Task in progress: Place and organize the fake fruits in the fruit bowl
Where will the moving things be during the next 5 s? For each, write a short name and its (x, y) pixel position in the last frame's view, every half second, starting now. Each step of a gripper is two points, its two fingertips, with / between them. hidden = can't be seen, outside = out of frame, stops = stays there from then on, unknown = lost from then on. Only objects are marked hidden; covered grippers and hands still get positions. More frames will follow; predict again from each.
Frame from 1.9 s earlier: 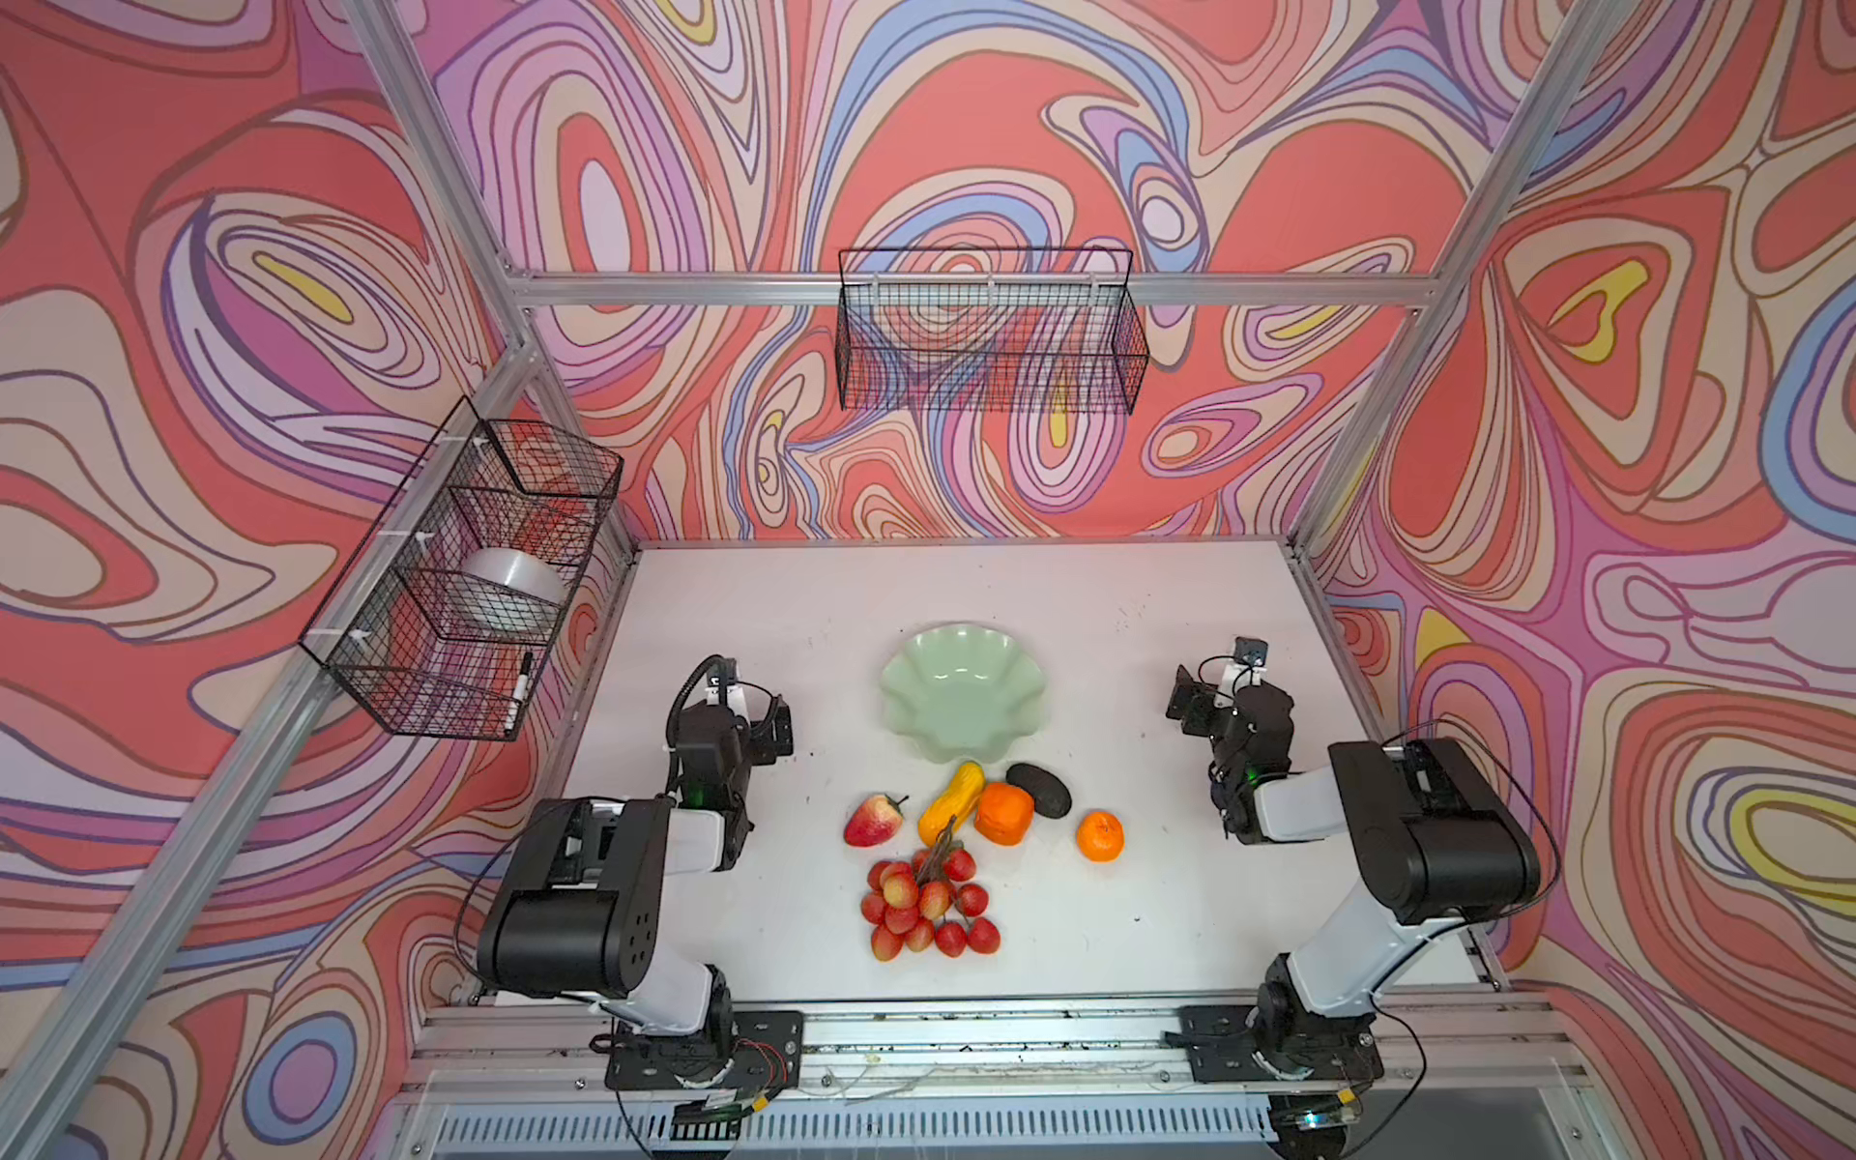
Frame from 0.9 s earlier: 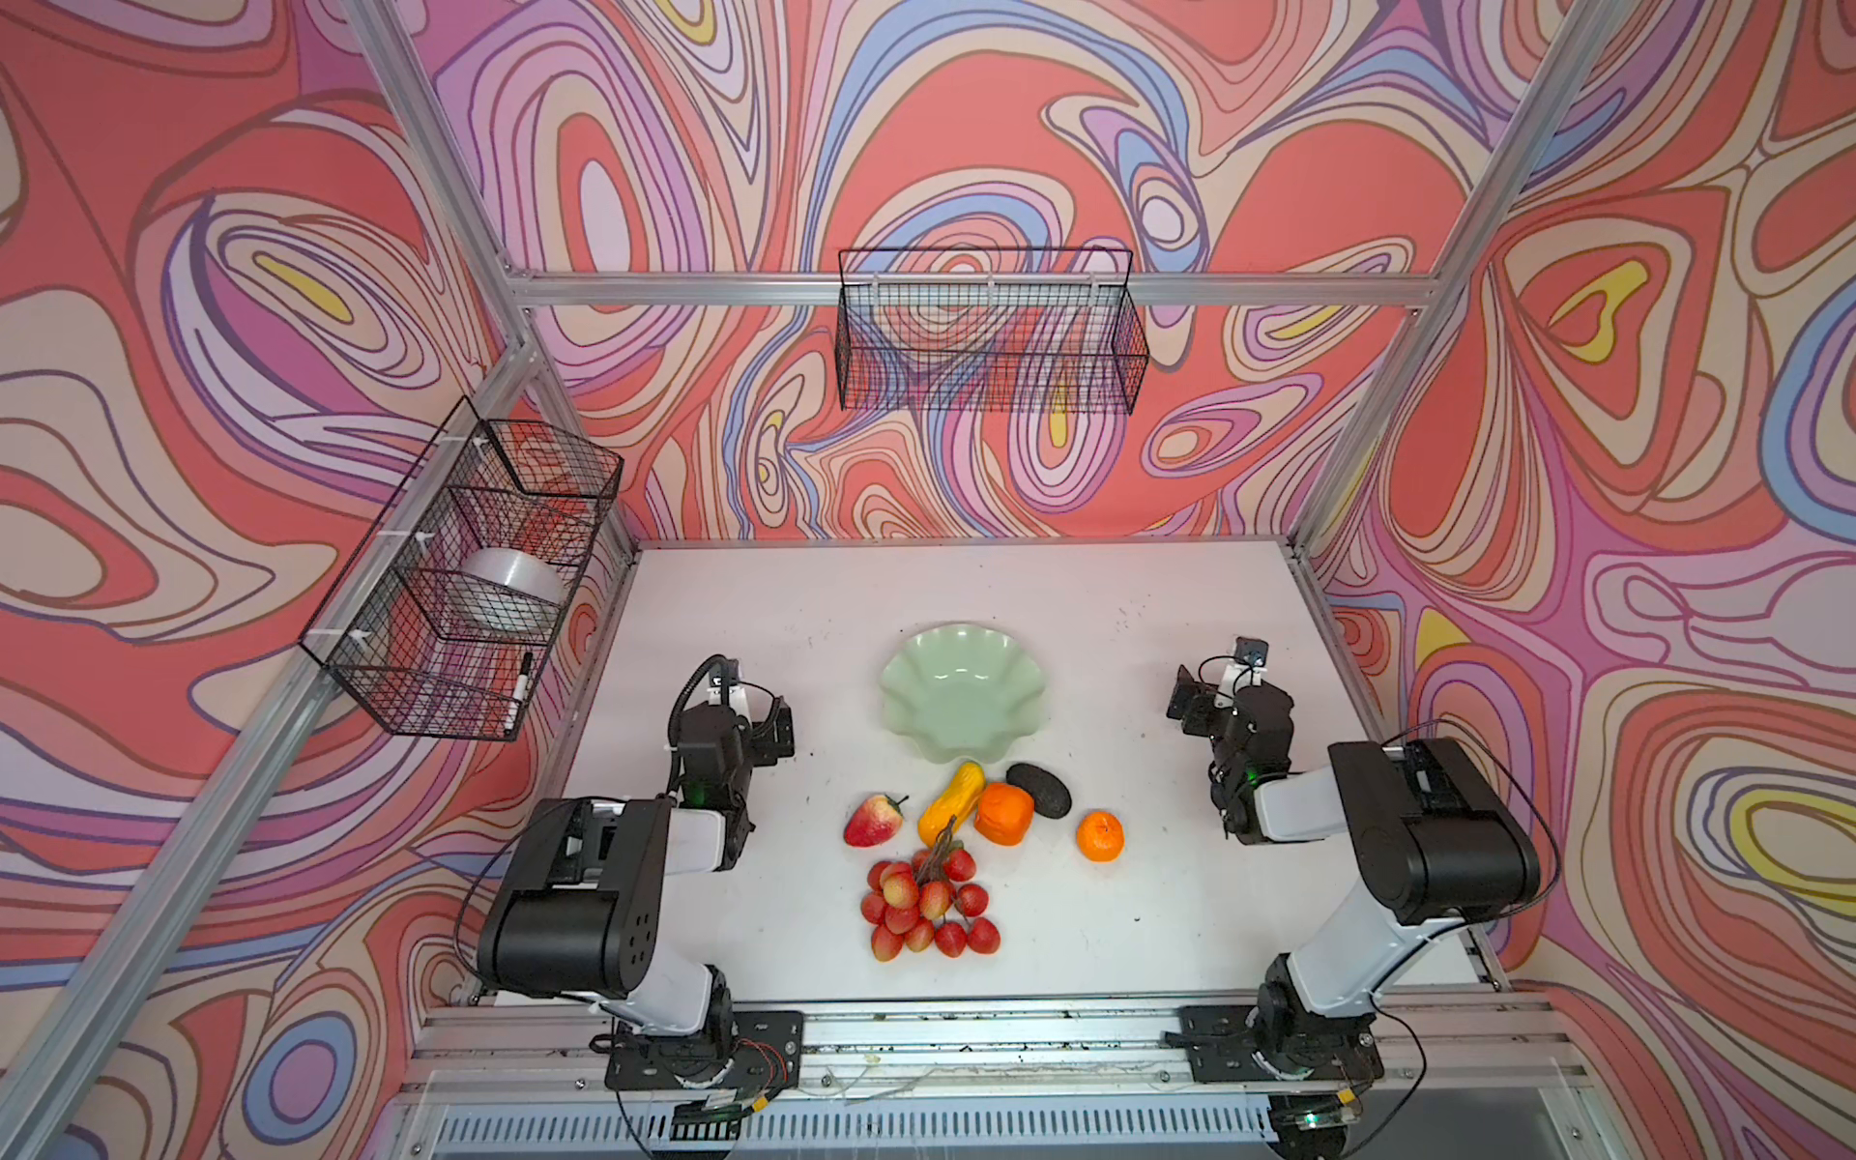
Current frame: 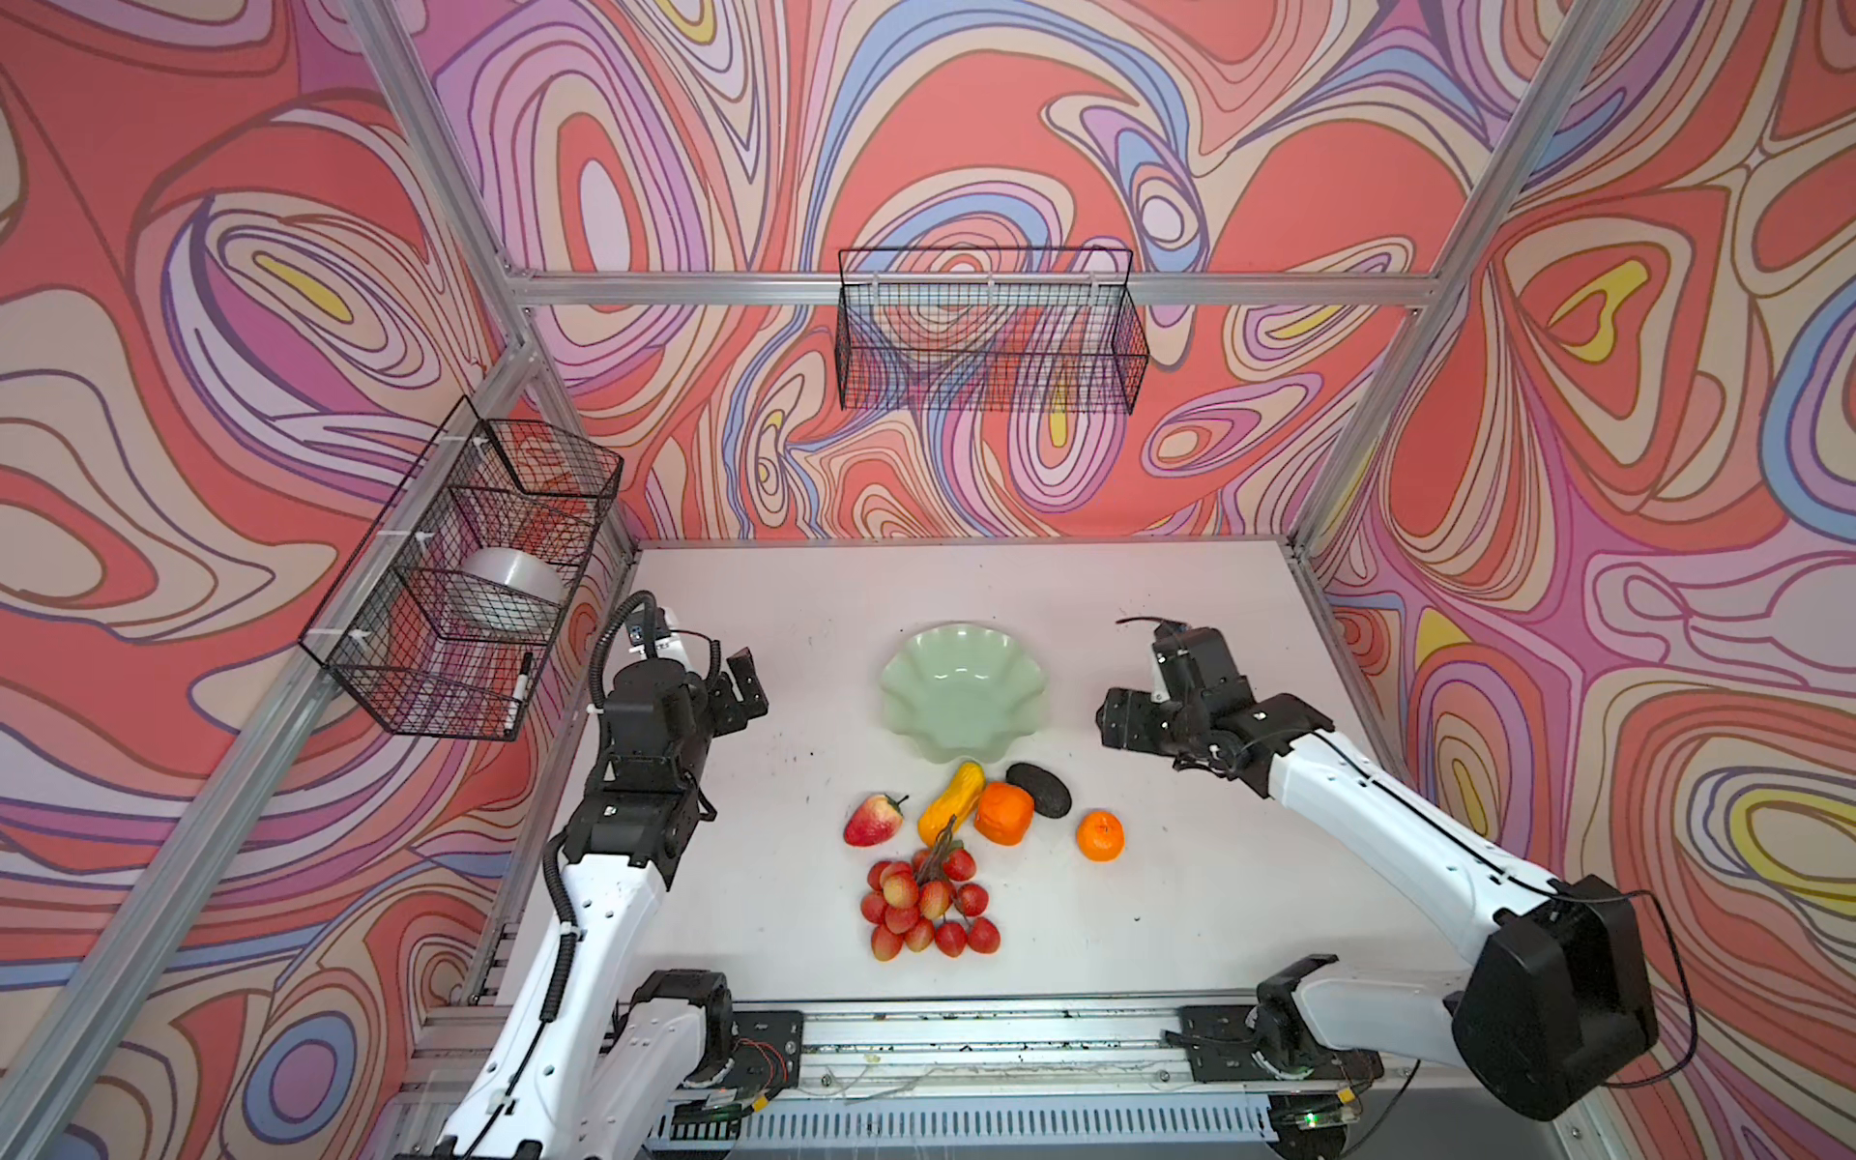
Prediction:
small orange: (1099, 835) (1099, 835) (1105, 835) hidden hidden (963, 687) stops
red-yellow pear-shaped fruit: (873, 821) (873, 821) (873, 821) (873, 821) (873, 821) (873, 821) (873, 821) (867, 821) hidden (922, 690) (937, 705)
robot's left gripper: (669, 675)/(747, 654) (700, 677)/(776, 661) (700, 678)/(775, 661) (718, 705)/(789, 690) (756, 786)/(820, 765) (785, 813)/(850, 795) (819, 824)/(885, 820) (852, 819)/(897, 819) (860, 736)/(893, 736) (918, 669)/(950, 672) (918, 676)/(962, 680)
robot's right gripper: (1100, 716)/(1157, 724) (1078, 831)/(1137, 840) (1088, 833)/(1125, 838) (993, 665)/(1029, 663) (952, 690)/(983, 682) (938, 693)/(985, 682) (995, 596)/(1060, 595) (1023, 634)/(1089, 638) (1024, 646)/(1089, 652) (1042, 739)/(1100, 744) (1037, 775)/(1092, 780)

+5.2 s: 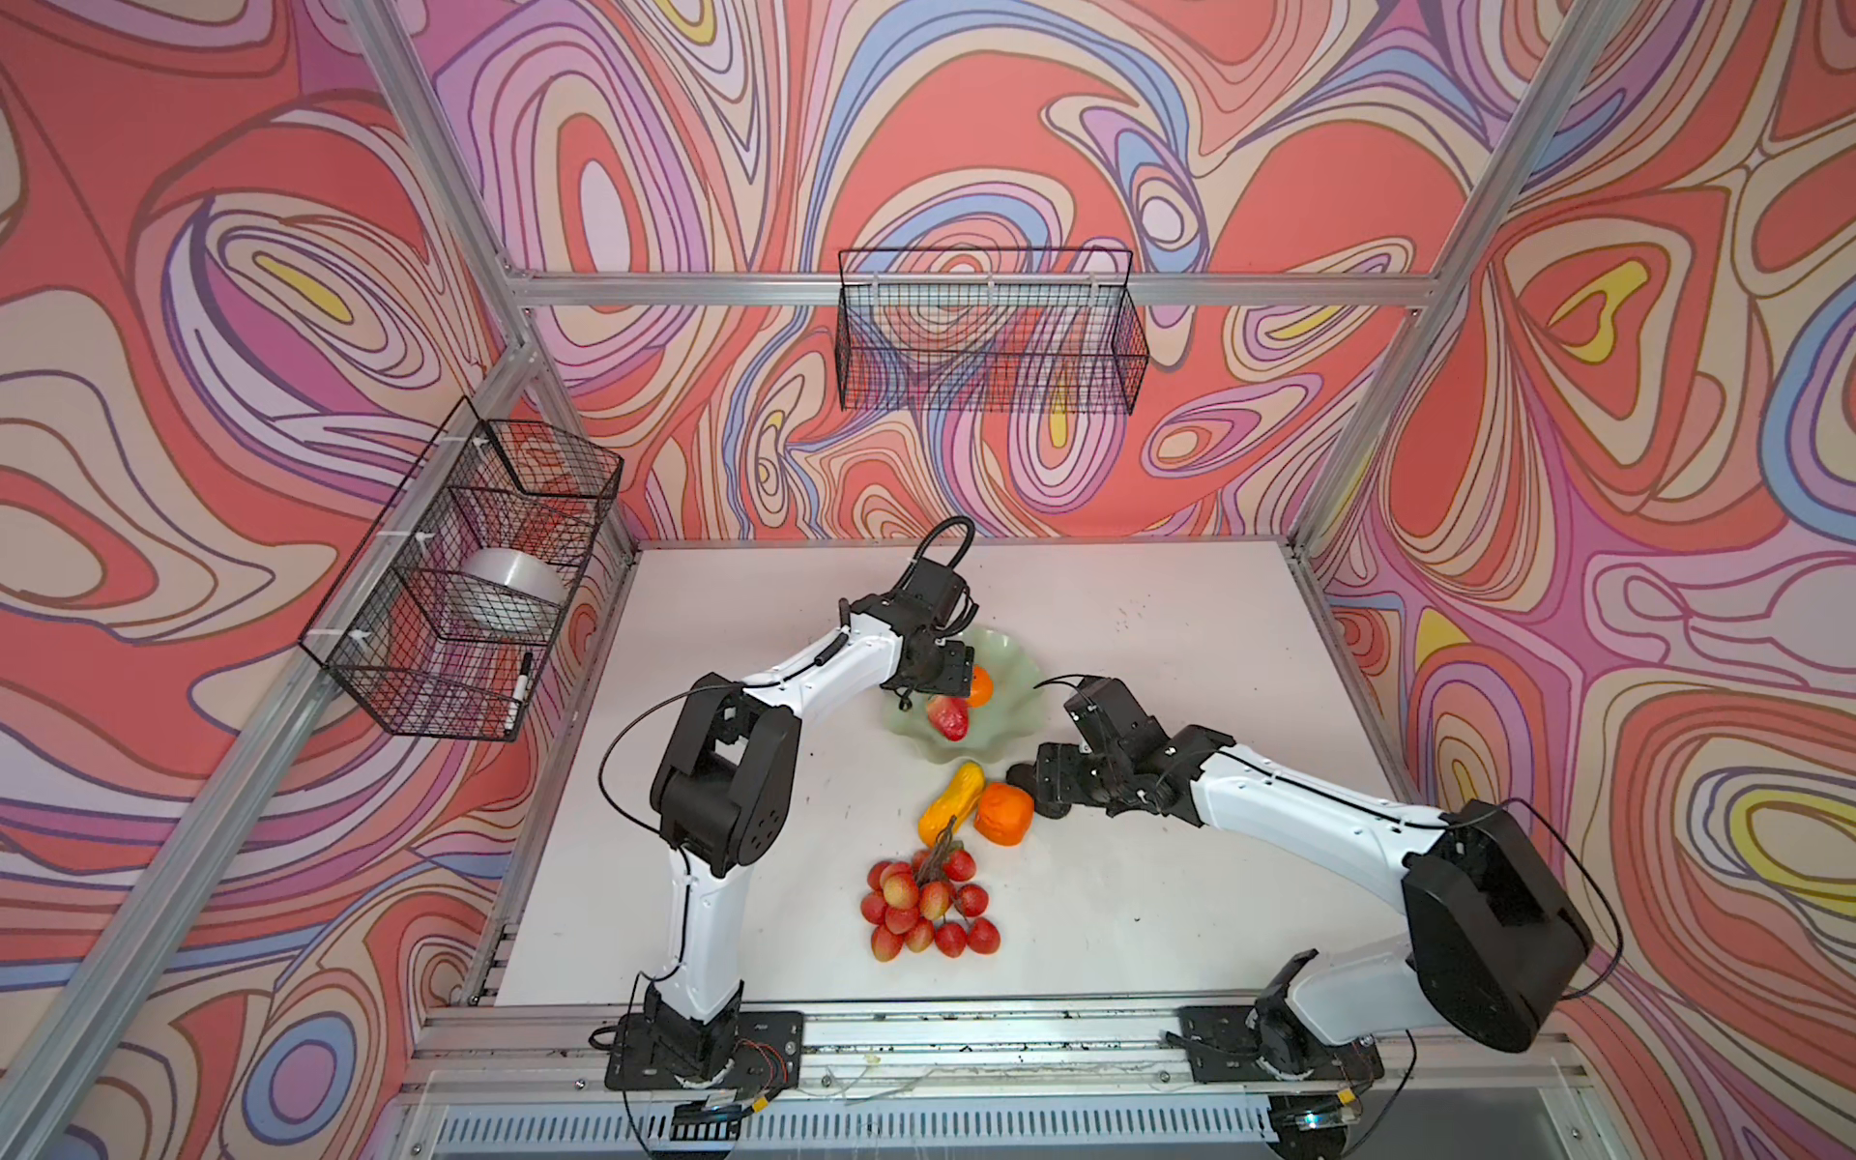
dark avocado: (1038, 789) (1044, 789) (1050, 760) (1013, 687) (992, 693) stops
long yellow fruit: (948, 800) (948, 800) (948, 800) (948, 800) (949, 800) (947, 801) (940, 803) (910, 796) (913, 736) (955, 697) (966, 707)
robot's left gripper: (915, 676)/(966, 680) (832, 610)/(904, 609) (772, 721)/(847, 715) (832, 776)/(894, 781) (878, 790)/(934, 799) (930, 789)/(980, 807) (938, 789)/(967, 799) (896, 792)/(919, 801) (928, 691)/(954, 700) (959, 674)/(984, 681) (944, 652)/(994, 665)
robot's right gripper: (1033, 776)/(1087, 781) (1021, 787)/(1064, 788) (1069, 764)/(1099, 766) (982, 694)/(1009, 692) (962, 679)/(1010, 676) (1033, 635)/(1094, 641) (1067, 652)/(1131, 662) (1060, 658)/(1124, 667) (1053, 677)/(1114, 685) (1055, 715)/(1113, 726) (1019, 749)/(1075, 756)

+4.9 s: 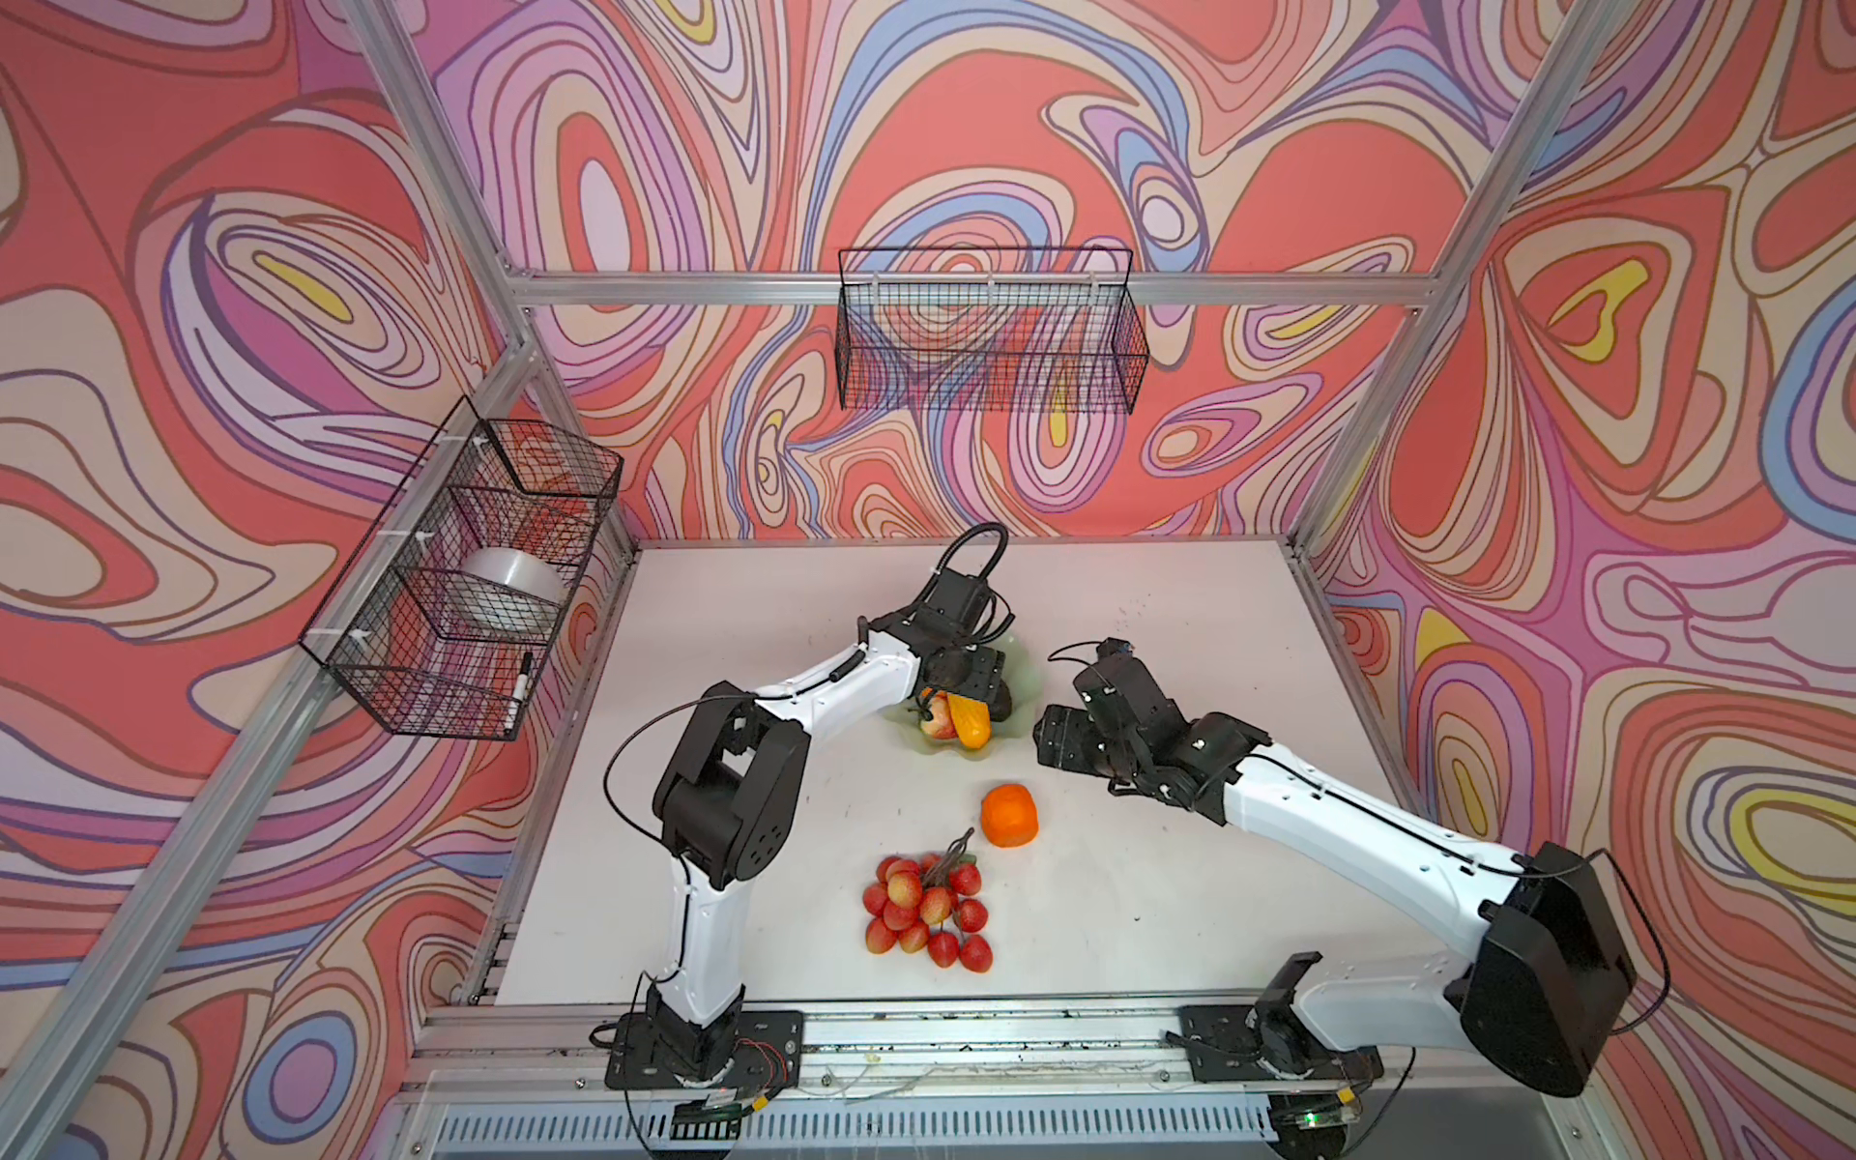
small orange: hidden (940, 681) (940, 681) hidden hidden hidden (977, 658) (977, 658) (977, 658) (977, 658) hidden
large orange: (1009, 815) hidden hidden hidden hidden (937, 673) (937, 670) (937, 670) (937, 670) (937, 670) hidden
bunch of red lychees: (928, 908) (928, 908) (928, 908) (928, 908) (928, 908) (928, 908) (928, 908) (928, 907) (926, 891) (916, 793) (930, 691)
robot's left gripper: (949, 663)/(996, 676) (802, 599)/(876, 596) (737, 744)/(813, 725) (744, 772)/(815, 752) (777, 777)/(845, 767) stops
robot's right gripper: (1035, 733)/(1091, 742) (986, 816)/(1042, 814) (992, 788)/(1029, 785) (916, 673)/(951, 668) (904, 668)/(944, 659) (924, 647)/(973, 642) (930, 815)/(977, 815) (924, 838)/(953, 842) (946, 839)/(946, 839) (944, 716)/(944, 716) (950, 633)/(950, 633)

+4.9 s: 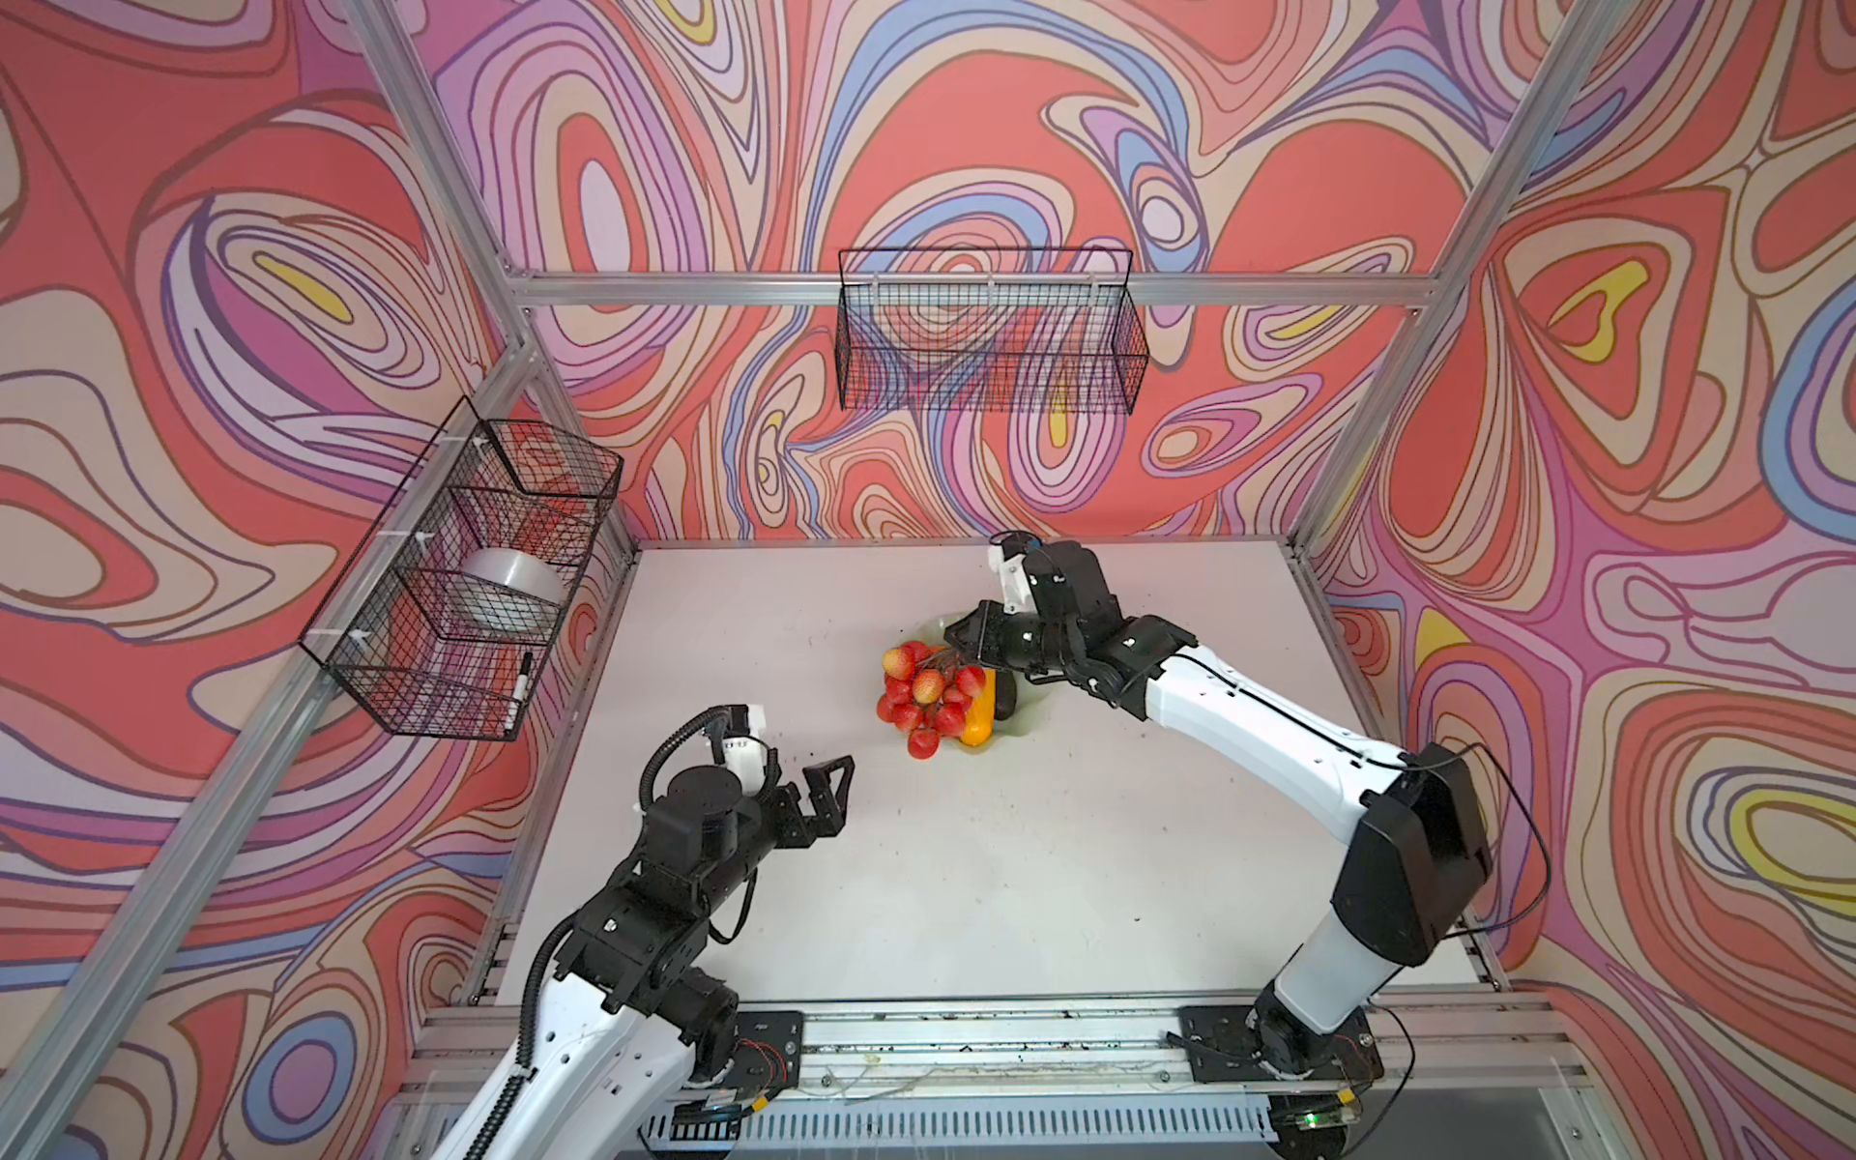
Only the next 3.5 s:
bunch of red lychees: (928, 693) (937, 684) (938, 670) stops
robot's left gripper: (782, 768)/(849, 762) (797, 762)/(863, 756) (806, 754)/(871, 749) (805, 752)/(870, 747) (797, 734)/(866, 733) (777, 694)/(854, 695) (713, 698)/(787, 694) (707, 712)/(779, 709)
robot's right gripper: (949, 634)/(949, 634) (965, 637)/(965, 637) (959, 618)/(959, 618) (973, 590)/(973, 590) (989, 608)/(1006, 619) (1056, 588)/(1110, 602) (1172, 696)/(1240, 707) (1188, 676)/(1253, 687)

